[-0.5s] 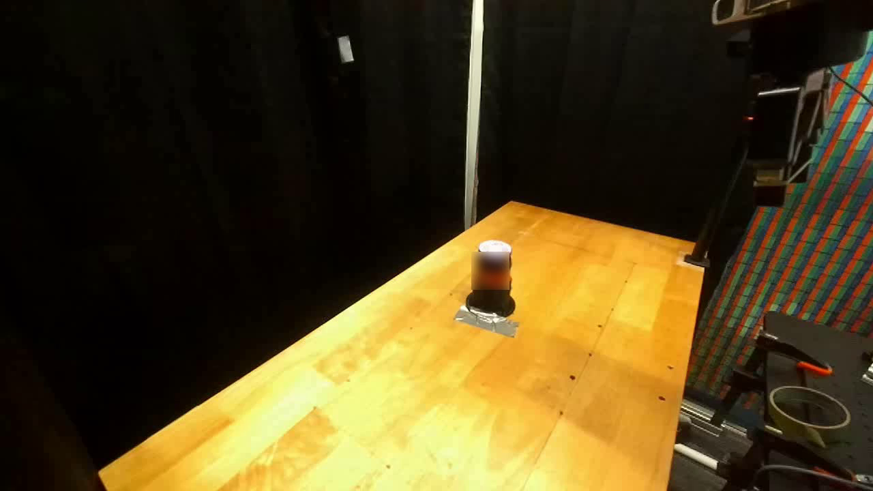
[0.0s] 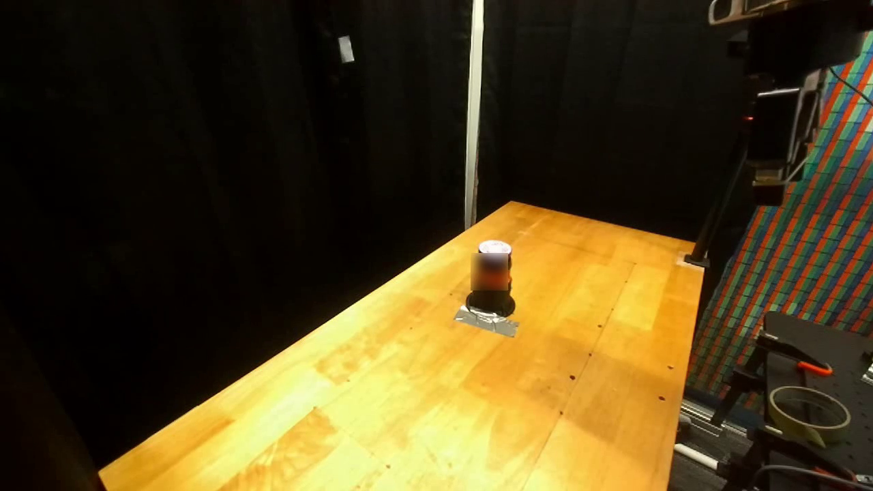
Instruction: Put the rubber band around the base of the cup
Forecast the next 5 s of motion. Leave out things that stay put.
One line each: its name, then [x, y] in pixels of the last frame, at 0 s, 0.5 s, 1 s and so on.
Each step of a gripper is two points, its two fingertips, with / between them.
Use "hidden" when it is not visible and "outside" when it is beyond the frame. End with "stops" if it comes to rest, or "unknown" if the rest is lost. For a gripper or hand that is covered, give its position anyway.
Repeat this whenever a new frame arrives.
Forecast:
rubber band: hidden hidden [535, 225] [487, 235] [477, 250] [486, 259] [491, 261] [497, 261] stops
gripper: [784, 177]/[763, 200] [664, 195]/[663, 216] [555, 209]/[555, 226] [499, 220]/[494, 234] [480, 236]/[474, 251] [482, 252]/[477, 267] [495, 254]/[494, 272] [511, 252]/[512, 272] [524, 255]/[526, 273] [521, 266]/[521, 273] [523, 268]/[524, 272]

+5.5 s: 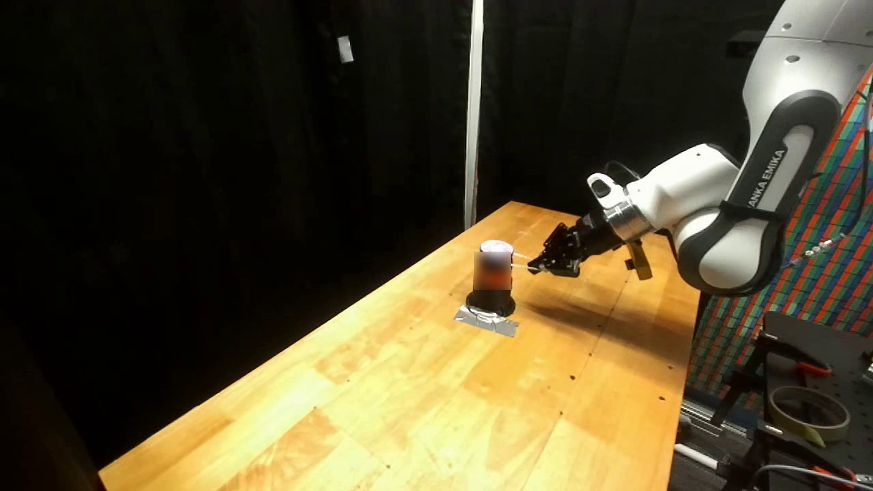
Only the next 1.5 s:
rubber band: [506, 259] [508, 256] [508, 248] [533, 243]
gripper: [529, 268]/[529, 272] [538, 259]/[538, 264] [527, 240]/[527, 244] [536, 243]/[536, 247]

